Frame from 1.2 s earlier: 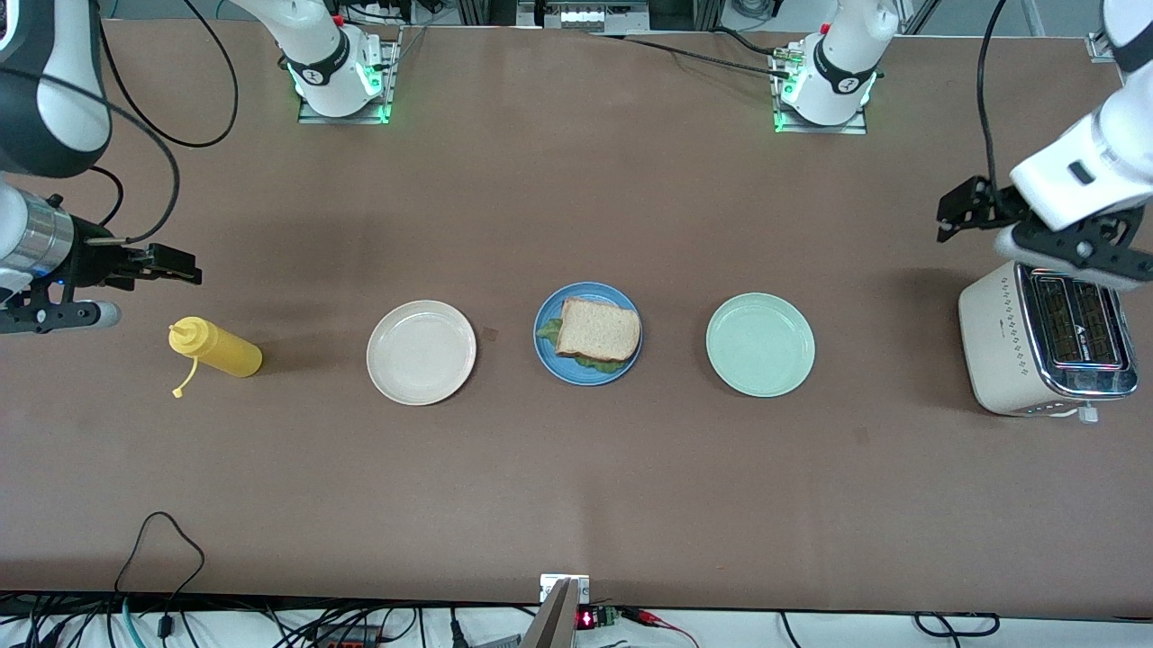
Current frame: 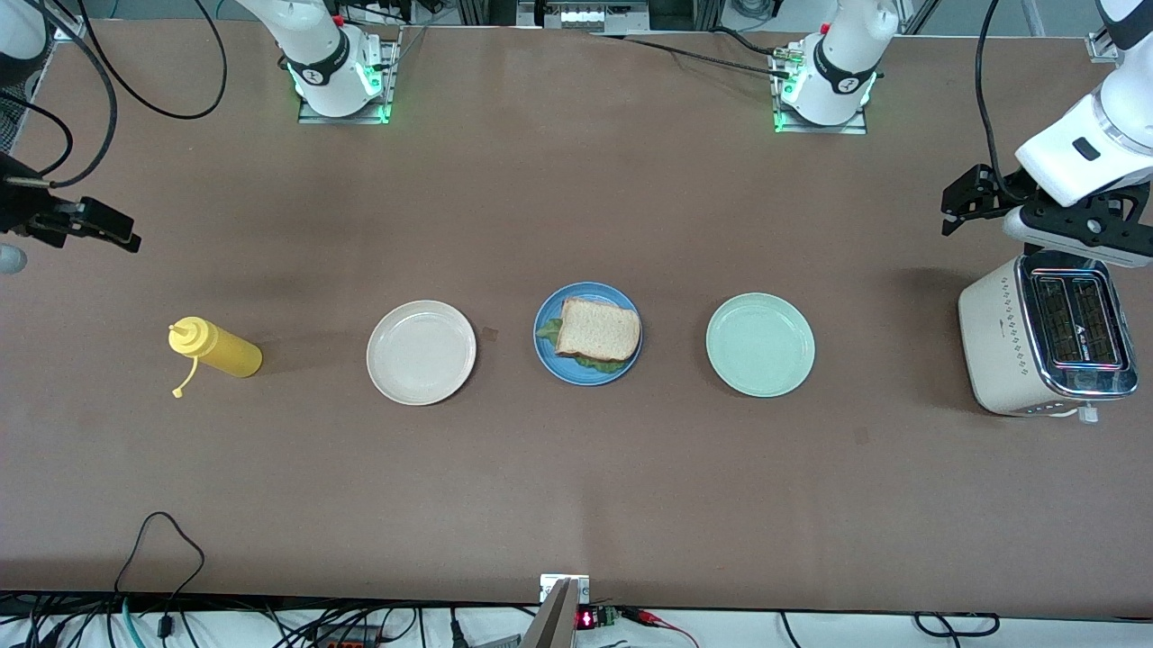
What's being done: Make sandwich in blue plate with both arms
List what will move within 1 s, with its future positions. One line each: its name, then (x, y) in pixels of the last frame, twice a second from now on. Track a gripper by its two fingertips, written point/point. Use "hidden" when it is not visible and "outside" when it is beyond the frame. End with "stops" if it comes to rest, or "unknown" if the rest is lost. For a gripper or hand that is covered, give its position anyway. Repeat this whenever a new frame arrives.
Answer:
robot's right gripper: (65, 243)/(134, 248) (63, 220)/(132, 225) (66, 220)/(135, 225)

